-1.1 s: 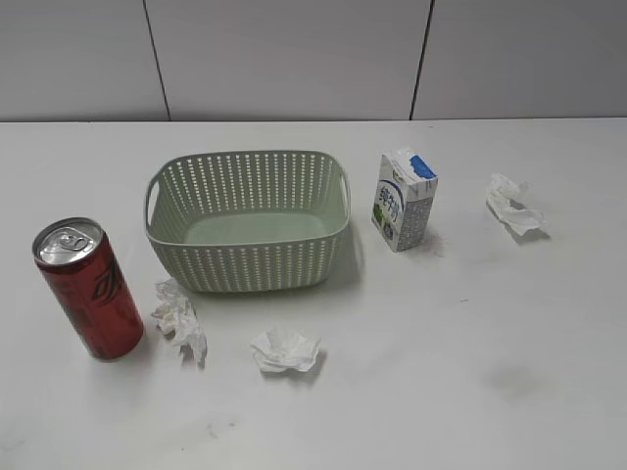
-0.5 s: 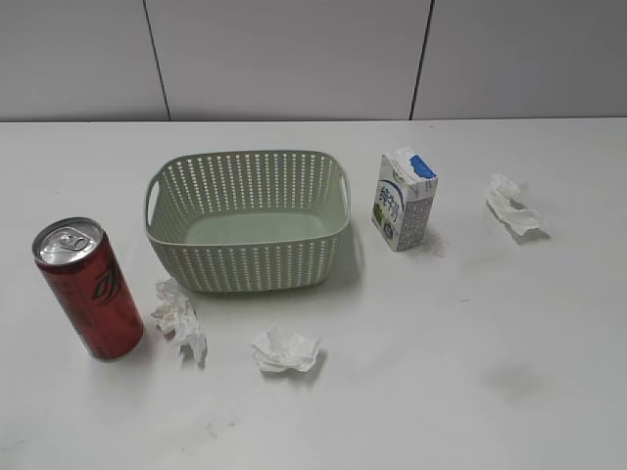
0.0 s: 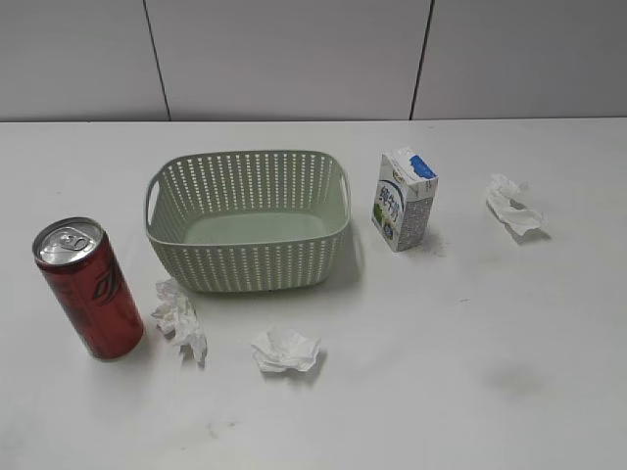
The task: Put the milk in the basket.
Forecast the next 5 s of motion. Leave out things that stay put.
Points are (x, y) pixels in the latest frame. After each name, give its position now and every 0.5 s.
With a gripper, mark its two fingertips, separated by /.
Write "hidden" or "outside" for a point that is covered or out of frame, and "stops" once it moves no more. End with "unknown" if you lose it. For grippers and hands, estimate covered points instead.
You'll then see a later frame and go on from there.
white and blue milk carton: (405, 200) (405, 200) (405, 200) (405, 200) (405, 200) (405, 200) (389, 192) (356, 176) (323, 161) (303, 170) (298, 211)
robot's right gripper: outside outside outside (475, 103)/(539, 81) (397, 150)/(448, 132) (380, 205)/(423, 187) (391, 203)/(416, 192) (400, 136)/(427, 123) (317, 102)/(346, 85) (280, 178)/(303, 161) (278, 215)/(299, 197)

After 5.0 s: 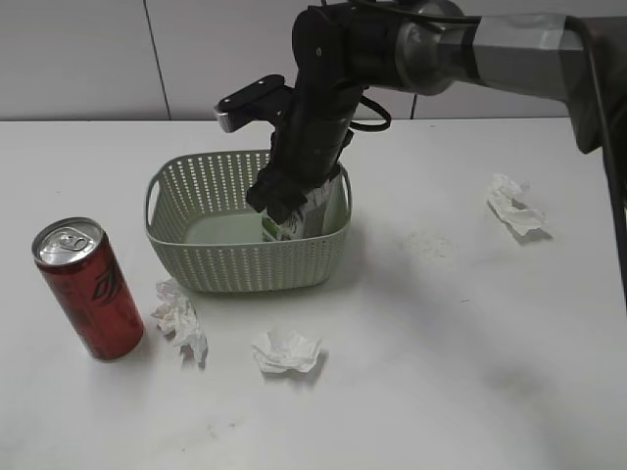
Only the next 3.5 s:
robot's right gripper: (278, 215)/(299, 197) (261, 201)/(299, 169) (367, 9)/outside (605, 45)/outside outside outside stops

